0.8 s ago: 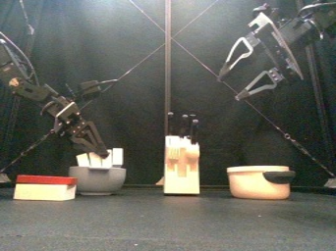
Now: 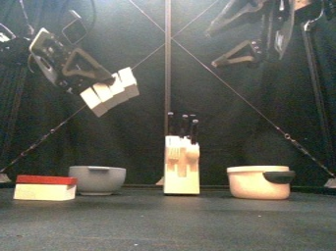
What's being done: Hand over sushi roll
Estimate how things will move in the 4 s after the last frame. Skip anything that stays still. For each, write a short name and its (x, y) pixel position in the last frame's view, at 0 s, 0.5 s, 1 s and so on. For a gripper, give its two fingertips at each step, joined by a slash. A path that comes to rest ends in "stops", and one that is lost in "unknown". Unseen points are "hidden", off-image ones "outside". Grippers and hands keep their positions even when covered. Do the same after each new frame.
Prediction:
white sushi roll: (110, 92) (133, 66) (149, 67) (162, 69) (162, 68) (162, 67) (163, 67) (163, 68) (165, 71)
left gripper: (114, 81)/(116, 94) (137, 52)/(138, 70) (151, 49)/(152, 68) (163, 46)/(163, 67) (163, 47)/(163, 67) (164, 47)/(163, 67) (165, 48)/(163, 68) (165, 45)/(162, 70) (165, 38)/(159, 75)
right gripper: (206, 35)/(213, 64) (176, 21)/(186, 52) (169, 37)/(181, 66) (163, 50)/(177, 76) (164, 52)/(177, 76) (164, 54)/(177, 76) (165, 57)/(177, 76) (166, 60)/(178, 76) (167, 64)/(179, 77)

